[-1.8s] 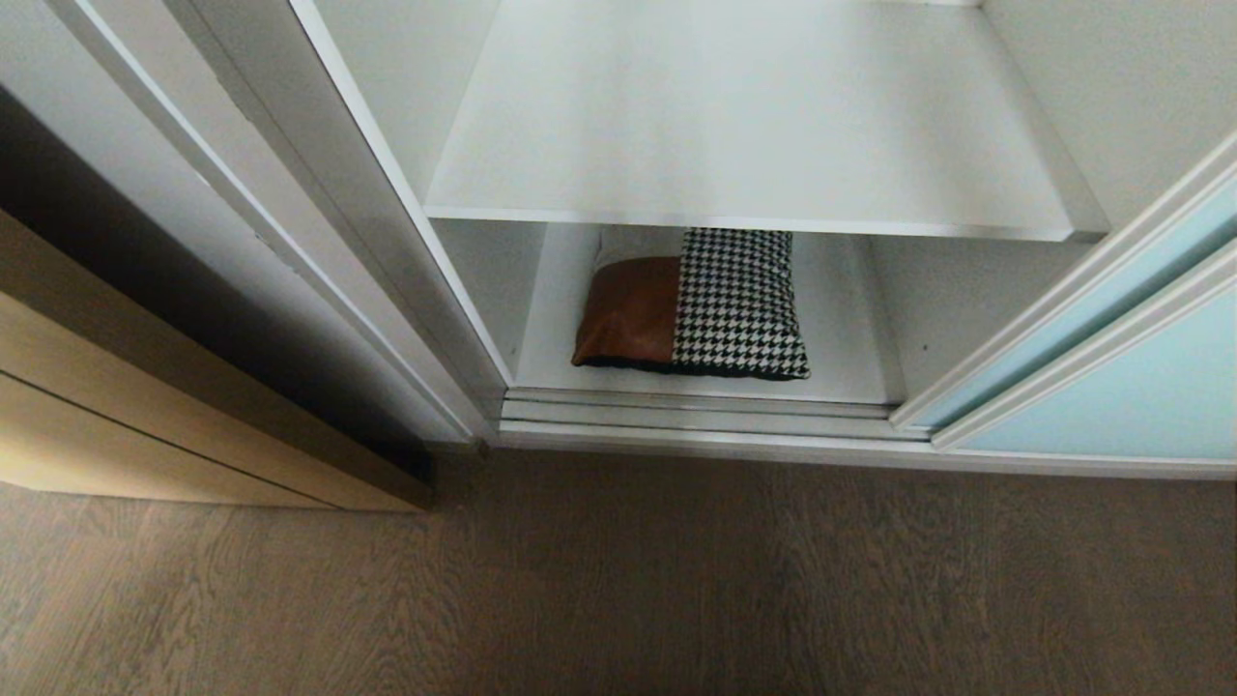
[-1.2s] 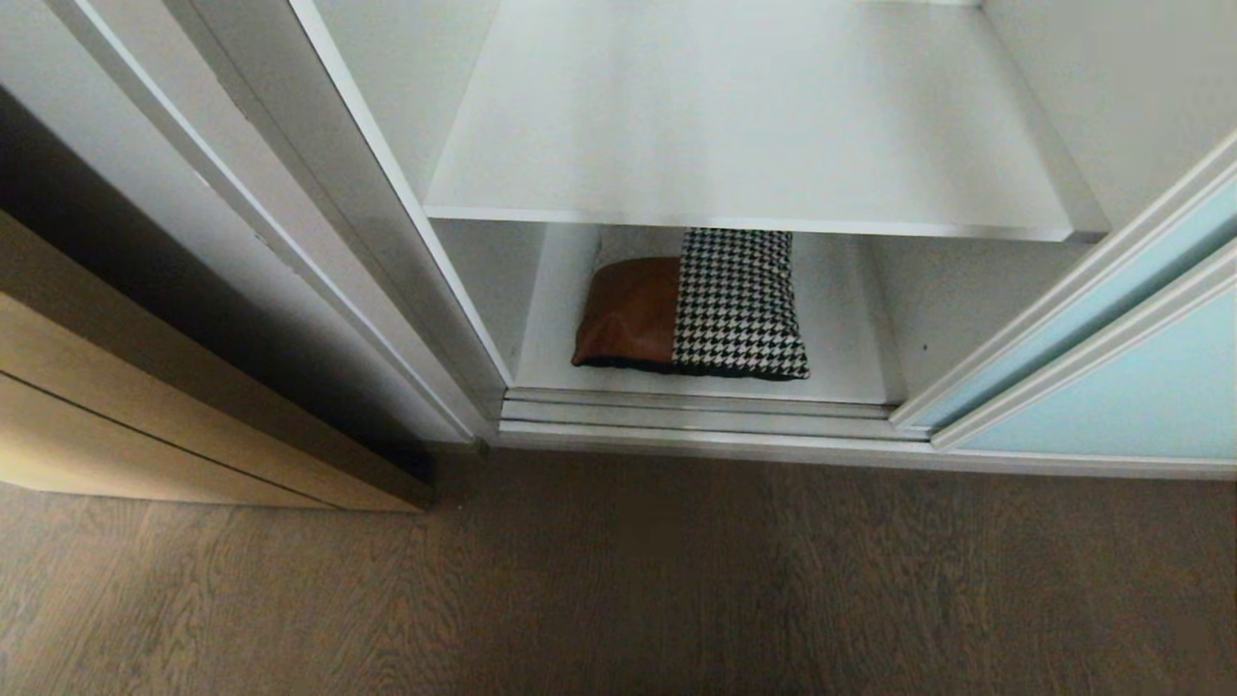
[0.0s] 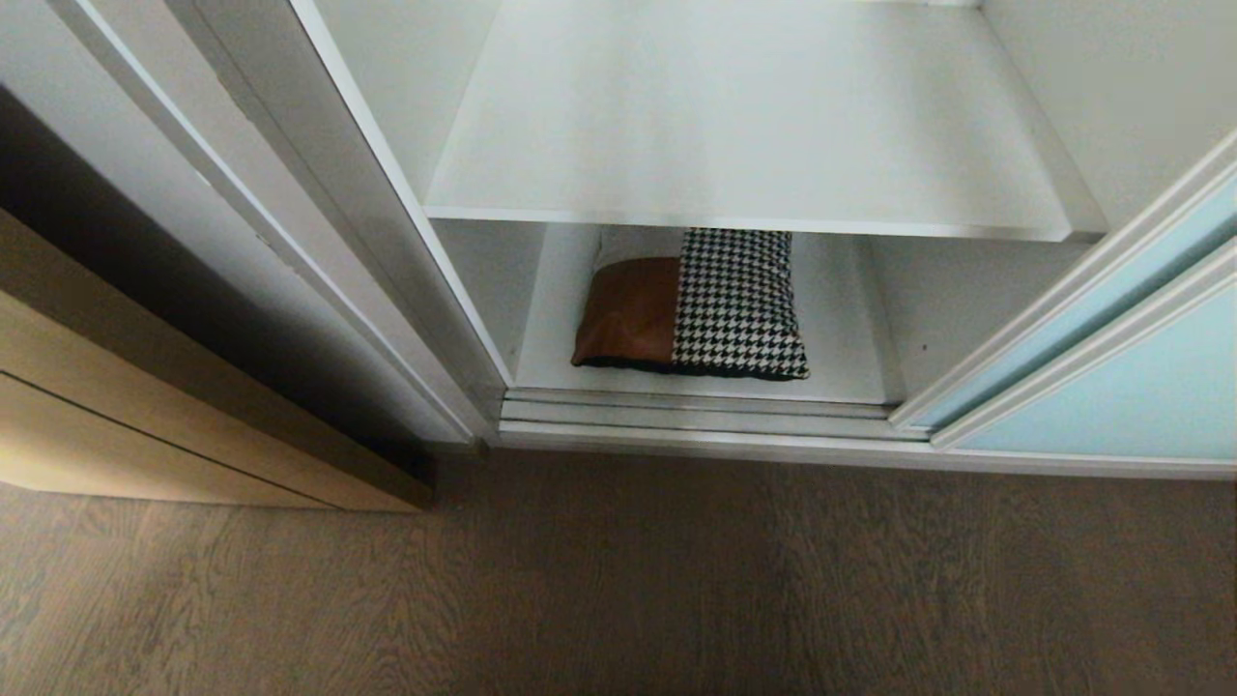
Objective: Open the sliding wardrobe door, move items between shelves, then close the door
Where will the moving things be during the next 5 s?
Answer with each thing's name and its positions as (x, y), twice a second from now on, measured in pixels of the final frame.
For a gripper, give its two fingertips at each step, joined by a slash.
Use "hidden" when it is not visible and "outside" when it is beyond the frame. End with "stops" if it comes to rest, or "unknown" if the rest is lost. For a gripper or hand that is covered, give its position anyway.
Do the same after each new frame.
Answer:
light blue sliding wardrobe door: (1133, 391) (1136, 392) (1139, 394) (1140, 394) (1140, 394) (1140, 394) (1140, 394) (1139, 393) (1133, 382) (1121, 362) (1110, 340)

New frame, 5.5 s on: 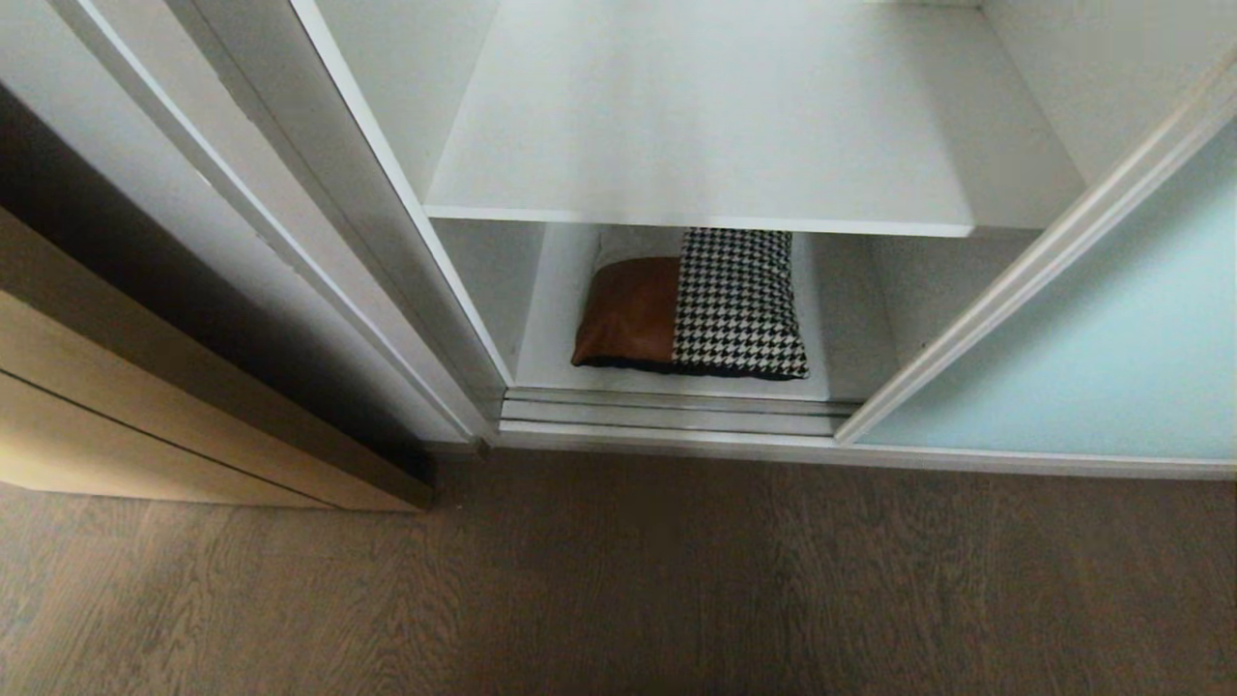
light blue sliding wardrobe door: (1104, 321) (1101, 315) (1100, 311) (1100, 311) (1098, 308) (1099, 310) (1103, 316) (1097, 305) (1084, 284) (1077, 273) (1077, 273)
robot's right gripper: outside (1221, 106)/(1223, 107) outside outside (1225, 134)/(1226, 135) (1198, 139)/(1199, 139) (1171, 163)/(1172, 164) (1139, 160)/(1140, 160) (1018, 170)/(1019, 171) (1044, 182)/(1044, 183) (1231, 213)/(1230, 214)

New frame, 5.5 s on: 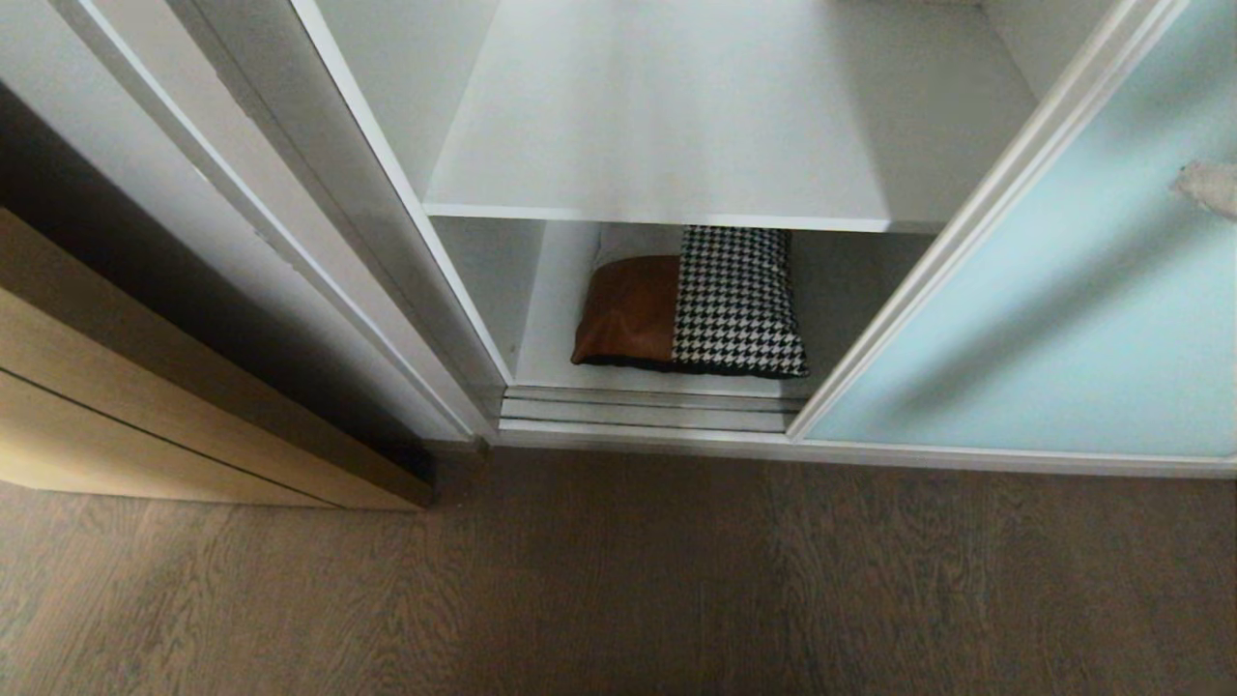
robot's right gripper: (1203, 155)/(1204, 156) (1148, 145)/(1149, 146) (1136, 142)/(1137, 143) (1099, 155)/(1100, 155) (1089, 155)/(1090, 156) (1069, 157)/(1070, 158) (1049, 171)/(1050, 172) (1007, 181)/(1008, 182) (990, 162)/(992, 163) (1160, 101)/(1161, 102) (1139, 110)/(1140, 111)

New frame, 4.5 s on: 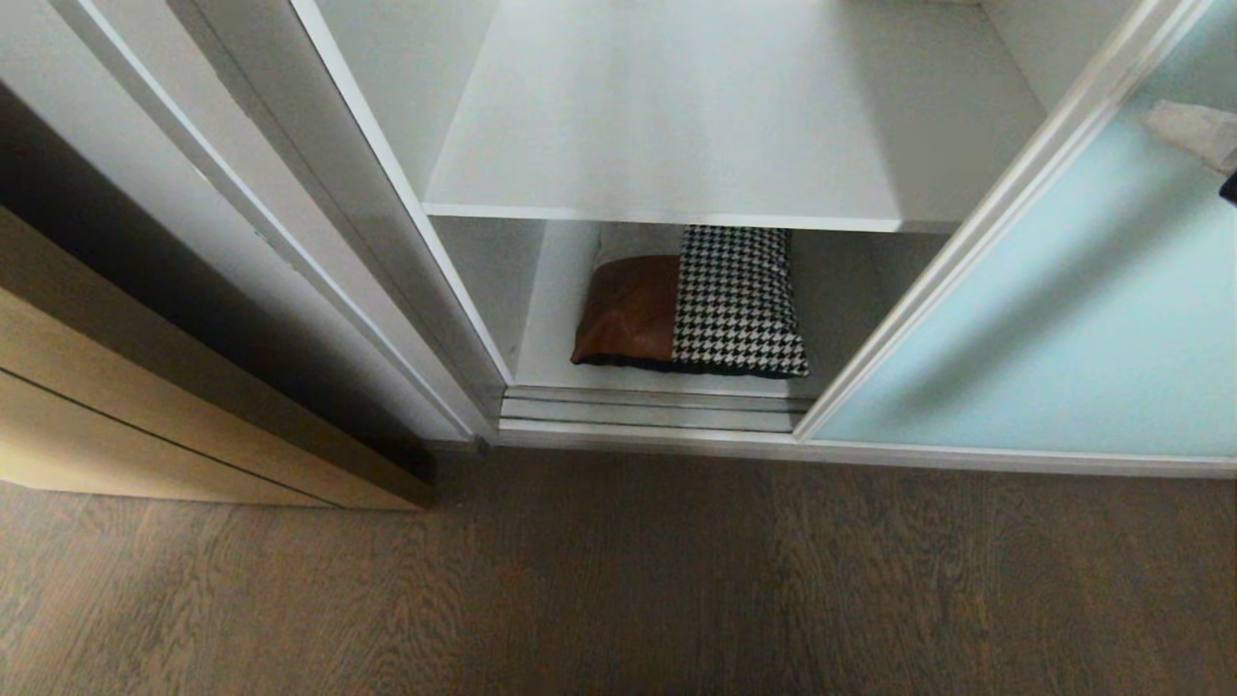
light blue sliding wardrobe door: (1082, 276) (1084, 278) (1079, 273) (1071, 265) (1045, 248) (1017, 239) (997, 234) (983, 231) stops
robot's right gripper: (1162, 100)/(1163, 101) (1136, 110)/(1138, 111) (1108, 119)/(1109, 120) (1047, 130)/(1048, 131) (938, 145)/(939, 145) (853, 187)/(855, 187) (1028, 239)/(1029, 240) outside outside outside outside

